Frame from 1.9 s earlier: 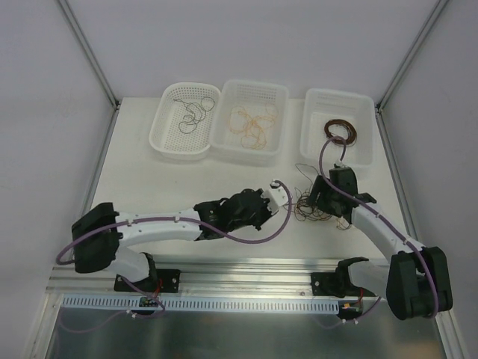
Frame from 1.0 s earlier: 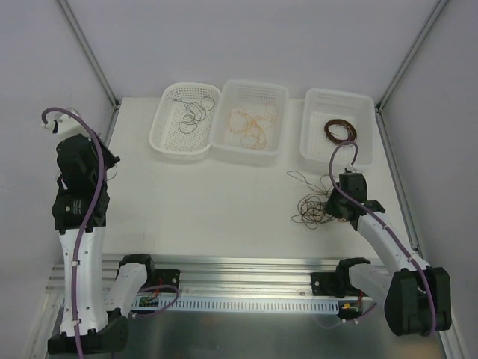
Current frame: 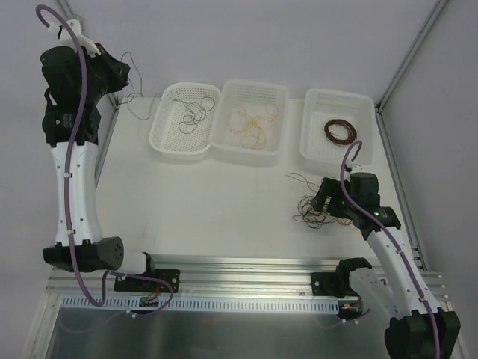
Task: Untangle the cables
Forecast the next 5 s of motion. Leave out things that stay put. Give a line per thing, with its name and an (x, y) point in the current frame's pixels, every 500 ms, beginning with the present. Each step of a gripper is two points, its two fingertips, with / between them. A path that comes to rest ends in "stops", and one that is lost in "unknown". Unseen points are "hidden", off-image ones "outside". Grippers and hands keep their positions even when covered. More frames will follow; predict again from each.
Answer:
thin black cable: (136, 93) (167, 106) (185, 126) stops
thin black cable: (311, 203) (311, 203) (307, 205) (280, 216) (269, 218) (271, 214) (274, 208) (276, 197) (294, 191) (311, 188) (300, 191)
thin black cable: (323, 214) (323, 214) (319, 215) (297, 223) (288, 225) (288, 224) (287, 221) (285, 212) (269, 208) (243, 200) (218, 200)
dark brown cable: (314, 212) (314, 212) (310, 213) (283, 218) (271, 219) (271, 218) (271, 215) (270, 209) (249, 200) (219, 192) (193, 192)
thin orange cable: (329, 215) (329, 215) (325, 216) (302, 223) (292, 224) (293, 224) (292, 221) (291, 214) (273, 211) (251, 202) (228, 198)
robot's left gripper: (127, 65)/(128, 64) (156, 80)/(162, 77) (170, 104)/(190, 97) (191, 167)/(212, 167) (205, 193)/(226, 195) (228, 210)/(250, 215) (243, 208)/(264, 214) (258, 204)/(271, 207) (254, 202)/(254, 203) (191, 192)/(191, 192) (172, 192)/(175, 191)
robot's right gripper: (312, 203)/(333, 208) (311, 204)/(333, 208) (308, 205)/(326, 208) (257, 219)/(269, 215) (261, 198)/(277, 192) (265, 196)/(272, 194) (271, 180)/(271, 180) (278, 177)/(278, 177) (299, 165)/(299, 165) (332, 155)/(332, 155) (316, 163)/(316, 163)

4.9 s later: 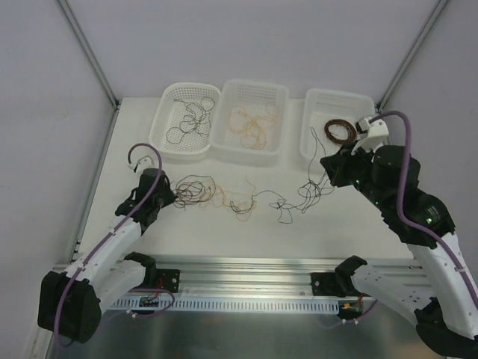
thin black cable: (302, 190) (284, 199) (282, 197) (284, 195) (285, 191) (285, 184) (285, 177) (271, 183) (265, 187) stops
thin orange cable: (228, 198) (228, 200) (226, 198) (222, 199) (218, 200) (214, 201) (213, 203) (217, 206) stops
robot's left gripper: (171, 192)/(172, 192) (221, 197)/(239, 203) (274, 205)/(288, 220) (286, 207)/(286, 207) (236, 202)/(237, 202) (192, 213)/(192, 213) (188, 212)/(199, 208) (202, 191)/(221, 196) (253, 179)/(269, 197) (258, 172)/(274, 189) (236, 175)/(256, 192)
robot's right gripper: (323, 158)/(323, 158) (298, 173)/(298, 173) (293, 173)/(293, 173) (297, 174)/(297, 174) (338, 165)/(338, 165) (353, 150)/(353, 150) (348, 141)/(348, 141) (315, 148)/(315, 148) (300, 156)/(300, 156) (296, 159)/(296, 159) (296, 159)/(296, 159)

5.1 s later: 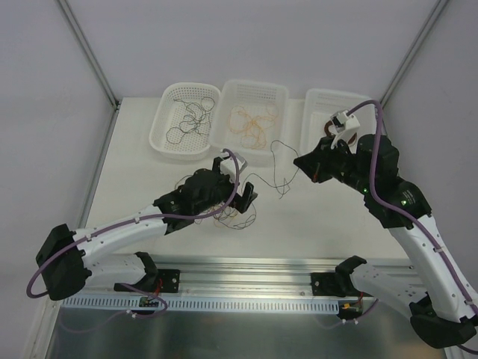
thin black cable: (263, 190) (261, 195) (242, 170) (219, 152) (207, 140) (173, 141) (165, 145) (168, 158) (175, 179) (184, 188) (184, 188)
thin black cable: (213, 206) (213, 206) (209, 203) (209, 203) (210, 203) (233, 203) (276, 207) (290, 210) (286, 210) stops
dark brown cable: (196, 195) (196, 195) (191, 194) (191, 194) (191, 194) (205, 195) (250, 198) (263, 200) stops
thin orange cable: (217, 207) (217, 207) (211, 203) (211, 203) (215, 203) (238, 199) (280, 202) (294, 207) stops
robot's left gripper: (237, 177)/(257, 194) (255, 171)/(255, 171) (229, 102)/(230, 102) (202, 73)/(203, 73) (176, 58)/(177, 58) (99, 51)/(99, 50) (54, 68)/(55, 68) (84, 89)/(85, 88) (116, 143)/(118, 143) (132, 174)/(157, 161) (209, 198)/(230, 186)
robot's right gripper: (296, 160)/(296, 160) (293, 171)/(297, 169) (271, 196)/(285, 190) (226, 210)/(238, 200) (210, 201)/(219, 197) (262, 200)/(263, 200) (324, 203)/(324, 203) (312, 196)/(327, 199) (280, 200)/(298, 196) stops

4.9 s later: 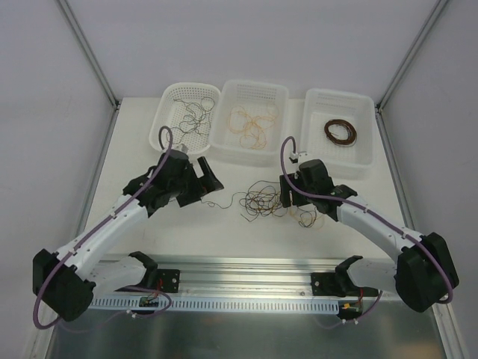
thin black cable: (184, 188) (185, 187) (188, 186) (195, 181) (196, 188) (164, 191) (171, 211) (171, 212) (170, 211) (167, 182) (164, 102)
thin black cable: (285, 210) (285, 210) (285, 210) (286, 210) (295, 209) (300, 210) stops
dark brown cable: (262, 200) (262, 200) (262, 200) (263, 199) (270, 200) (278, 200) stops
thin orange cable: (291, 209) (291, 209) (291, 209) (291, 208) (296, 205) (305, 205) (308, 207) stops
robot's left gripper: (200, 197)/(222, 186) (239, 195)/(255, 184) (250, 197)/(254, 194) (245, 191)/(245, 191) (205, 183)/(206, 182) (146, 182)/(147, 182) (152, 190)/(168, 186) (156, 193)/(180, 185) (166, 193)/(167, 193) (148, 143)/(148, 143) (135, 43)/(135, 43)
robot's right gripper: (281, 198)/(299, 194) (281, 195)/(297, 192) (279, 197)/(295, 193) (284, 204)/(296, 202) (303, 205)/(306, 206) (308, 206)/(310, 206) (306, 201)/(318, 203) stops

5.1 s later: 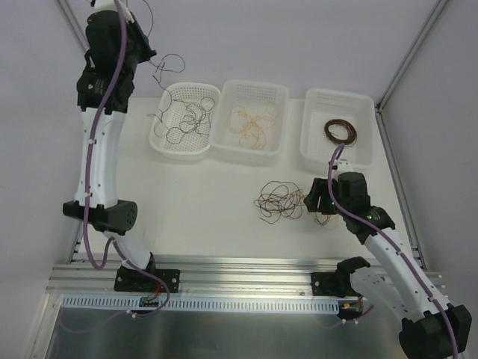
thin black cable: (163, 79) (185, 123) (188, 130) (190, 127) (191, 123) stops
thin black cable: (300, 210) (300, 210) (300, 210) (300, 210) (300, 210) (297, 202) (278, 170) (263, 182) (263, 178) (264, 177) (263, 183)
thin orange cable: (308, 207) (308, 207) (308, 207) (309, 207) (310, 207) (308, 205) (300, 197) (299, 199) (300, 199) (299, 200) (292, 204)
robot's left gripper: (146, 37)/(146, 37) (181, 85)/(181, 85) (195, 120)/(195, 120) (169, 114)/(194, 110) (176, 150)/(201, 147) (189, 191)/(212, 192) (203, 190)/(226, 193) (235, 193)/(255, 204) (262, 188)/(283, 196) (270, 177)/(273, 178) (267, 179)/(267, 179)
robot's right gripper: (305, 200)/(320, 200) (304, 201)/(320, 200) (302, 202)/(317, 202) (301, 201)/(316, 201) (306, 195)/(316, 195) (294, 184)/(294, 184) (296, 143)/(296, 143) (267, 163)/(267, 163) (261, 156)/(261, 156) (267, 158)/(267, 158) (286, 158)/(302, 158)

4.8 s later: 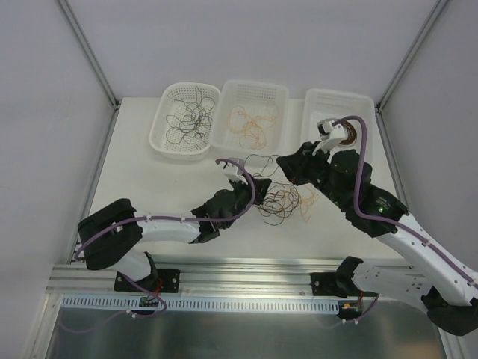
thin black cable: (267, 179) (253, 191) (240, 194) (233, 189) (203, 171) (149, 149) (132, 141) (171, 106) (180, 89) (188, 118) (190, 119)
dark brown cable: (279, 202) (259, 209) (242, 212) (240, 212) (243, 208) (250, 203) (256, 203) stops
thin orange cable: (299, 201) (278, 212) (256, 224) (255, 224) (261, 216) (275, 201) (283, 200) (283, 204) stops
robot's left gripper: (270, 179)/(270, 179) (247, 179)/(247, 179) (240, 182)/(240, 183) (233, 180)/(234, 180) (188, 144)/(188, 144) (98, 117)/(99, 117) (120, 115)/(121, 115) (158, 88)/(159, 88) (158, 61)/(159, 61) (176, 109)/(180, 108) (155, 114)/(180, 108)
robot's right gripper: (279, 158)/(281, 157) (294, 180)/(316, 180) (261, 208)/(277, 202) (256, 216)/(264, 211) (286, 204)/(286, 204) (311, 206)/(311, 206) (316, 206)/(317, 207) (305, 204)/(322, 206) (304, 207)/(324, 207) (303, 210)/(324, 209) (294, 211)/(314, 208)

